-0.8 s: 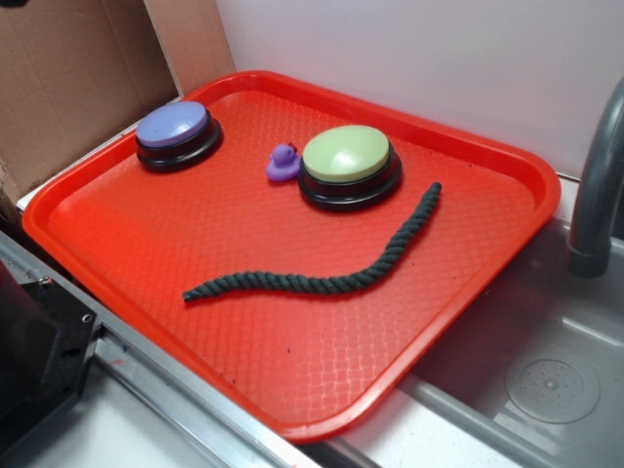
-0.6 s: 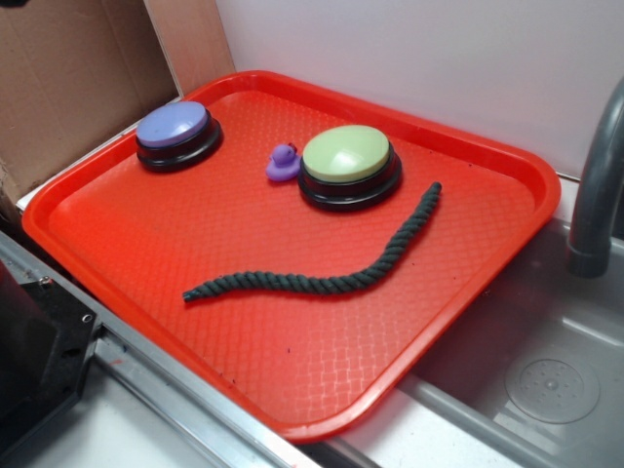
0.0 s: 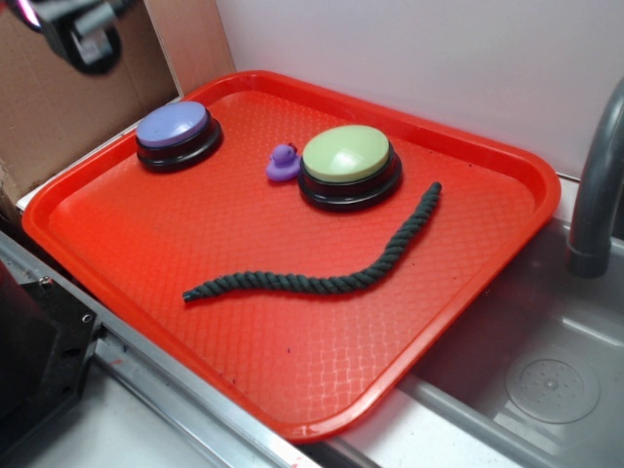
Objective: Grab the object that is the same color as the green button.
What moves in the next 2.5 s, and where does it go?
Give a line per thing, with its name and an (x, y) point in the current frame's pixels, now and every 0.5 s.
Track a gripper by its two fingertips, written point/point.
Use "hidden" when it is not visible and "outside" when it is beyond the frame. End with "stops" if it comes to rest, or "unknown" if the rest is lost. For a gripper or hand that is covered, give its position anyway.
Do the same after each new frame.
robot's right gripper: (63, 32)/(104, 61) (215, 134)/(242, 190) (290, 230)/(308, 288) (312, 261)/(327, 318) (323, 282)/(328, 308) (325, 282)/(328, 298)

